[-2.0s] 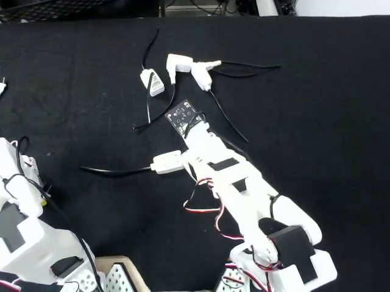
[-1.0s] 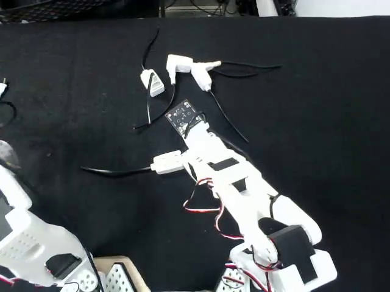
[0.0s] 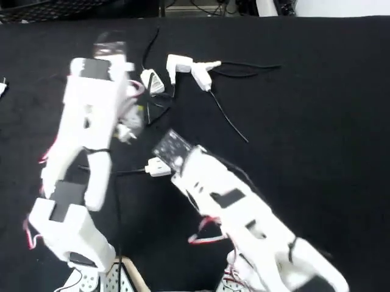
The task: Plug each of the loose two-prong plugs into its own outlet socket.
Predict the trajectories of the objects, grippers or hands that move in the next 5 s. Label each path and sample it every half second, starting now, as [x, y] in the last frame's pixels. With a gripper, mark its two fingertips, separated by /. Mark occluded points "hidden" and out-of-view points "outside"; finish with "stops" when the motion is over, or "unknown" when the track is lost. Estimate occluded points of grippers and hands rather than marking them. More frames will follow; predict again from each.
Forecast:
white two-prong plug with black cord: [124, 133] [121, 157] [118, 182] [117, 198] [118, 203] [119, 208] [117, 208] [115, 208] [113, 207] [112, 207] [114, 204]
white outlet socket with black cord: [162, 166] [163, 168] [165, 169] [166, 169] [168, 167] [170, 165] stops
left gripper: [124, 132]/[137, 133] [119, 158]/[132, 159] [113, 184]/[127, 186] [110, 202]/[125, 204] [111, 208]/[127, 210] [113, 213]/[128, 215] [112, 214]/[132, 211] [110, 213]/[136, 204] [108, 213]/[140, 197] [108, 210]/[139, 191] [107, 208]/[131, 193]
right gripper: [183, 159]/[190, 153] [187, 154]/[194, 148] [190, 148]/[197, 143] [193, 144]/[199, 139] stops

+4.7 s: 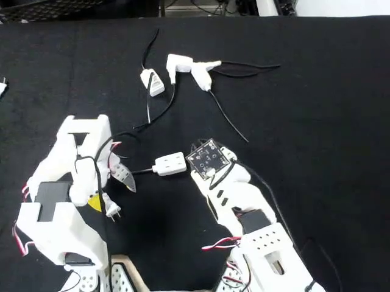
white two-prong plug with black cord: [110, 206] [116, 203] [119, 201] [114, 198] [99, 177] [89, 160] [89, 163] [90, 166] [90, 170] [92, 170] [95, 168]
left gripper: [104, 212]/[135, 192] [109, 205]/[129, 194] [114, 199]/[123, 195] [109, 195]/[120, 192] [94, 173]/[104, 171] [83, 158]/[93, 155] [81, 162]/[95, 158] [80, 169]/[97, 164] [80, 177]/[100, 169] [83, 178]/[105, 171] [88, 177]/[107, 171]
right gripper: [193, 144]/[199, 139] [193, 144]/[199, 139] [193, 144]/[199, 139] [193, 144]/[199, 139] [193, 144]/[199, 139] [193, 144]/[199, 139] [191, 145]/[198, 140] [188, 148]/[194, 143] [185, 150]/[190, 145] [186, 155]/[192, 150] [186, 156]/[192, 151]

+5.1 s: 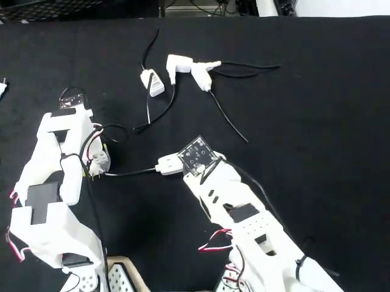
white two-prong plug with black cord: [95, 168] [102, 159] hidden [146, 136] [133, 132] [122, 128] [130, 131] [146, 125] [153, 126] [149, 131] [145, 133]
left gripper: [88, 177]/[107, 171] [96, 165]/[113, 162] [149, 137]/[141, 134] [157, 138]/[145, 134] [147, 131]/[133, 131] [135, 126]/[122, 128] [143, 128]/[131, 131] [160, 123]/[146, 126] [168, 124]/[154, 129] [164, 130]/[151, 134] [158, 134]/[146, 135]
right gripper: [186, 156]/[192, 151] [186, 156]/[192, 151] [178, 145]/[183, 141] [181, 146]/[186, 143] [166, 158]/[171, 153] [147, 170]/[152, 164] [147, 174]/[151, 168] [165, 171]/[170, 165] [175, 165]/[180, 159] [168, 166]/[173, 160] [158, 172]/[164, 165]

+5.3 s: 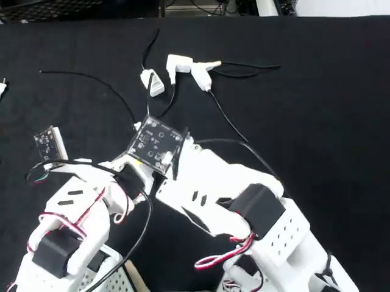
white two-prong plug with black cord: [142, 134] [145, 132] [147, 138] [152, 134] [153, 139] [156, 132] [153, 143] [150, 159] [154, 157] [156, 150] [156, 151]
left gripper: [155, 136]/[143, 136] [157, 134]/[146, 135] [161, 141]/[148, 140] [166, 134]/[152, 136] [167, 140]/[153, 141] [165, 139]/[153, 137] [166, 141]/[153, 140] [169, 144]/[153, 145] [171, 138]/[155, 141] [172, 133]/[156, 136] [171, 134]/[155, 137]
right gripper: [152, 175]/[158, 169] [155, 174]/[161, 167] [161, 161]/[167, 155] [167, 165]/[173, 160] [162, 160]/[168, 154] [165, 163]/[171, 157] [169, 157]/[175, 151] [173, 146]/[179, 141] [176, 143]/[182, 138] [174, 148]/[180, 143] [172, 151]/[178, 145]

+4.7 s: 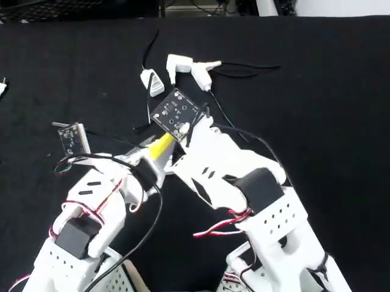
left gripper: [171, 133]/[155, 136] [171, 135]/[155, 138] [174, 135]/[157, 138] [175, 135]/[158, 138] [174, 134]/[158, 138] [174, 133]/[158, 137] [174, 133]/[158, 136] [174, 133]/[158, 136] [169, 139]/[154, 144] [174, 140]/[160, 144] [179, 141]/[165, 144]
right gripper: [172, 151]/[179, 145] [171, 151]/[177, 145] [173, 150]/[179, 144] [174, 148]/[180, 143] [175, 146]/[181, 140] [176, 143]/[182, 137] [177, 141]/[183, 136] [178, 141]/[184, 136] [196, 129]/[203, 125] [214, 130]/[222, 127] [233, 130]/[241, 129]

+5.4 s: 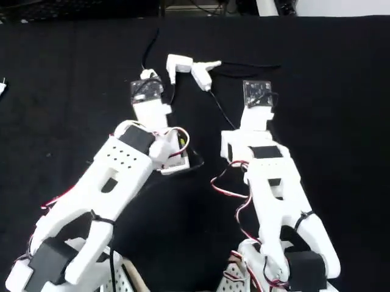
left gripper: [183, 142]/[169, 144] [186, 155]/[174, 151] [192, 164]/[180, 155] [196, 172]/[184, 161] [200, 160]/[187, 152] [200, 154]/[186, 148] [198, 153]/[184, 149] [202, 163]/[188, 157] [205, 170]/[190, 163] [204, 163]/[188, 158] [203, 156]/[187, 152]
right gripper: [247, 131]/[256, 130] [247, 131]/[256, 130] [247, 131]/[256, 130] [247, 131]/[256, 130] [247, 132]/[256, 131] [247, 132]/[256, 131] [249, 132]/[257, 132] [254, 133]/[263, 134] [259, 135]/[268, 136] [261, 138]/[270, 139] [263, 141]/[272, 142]

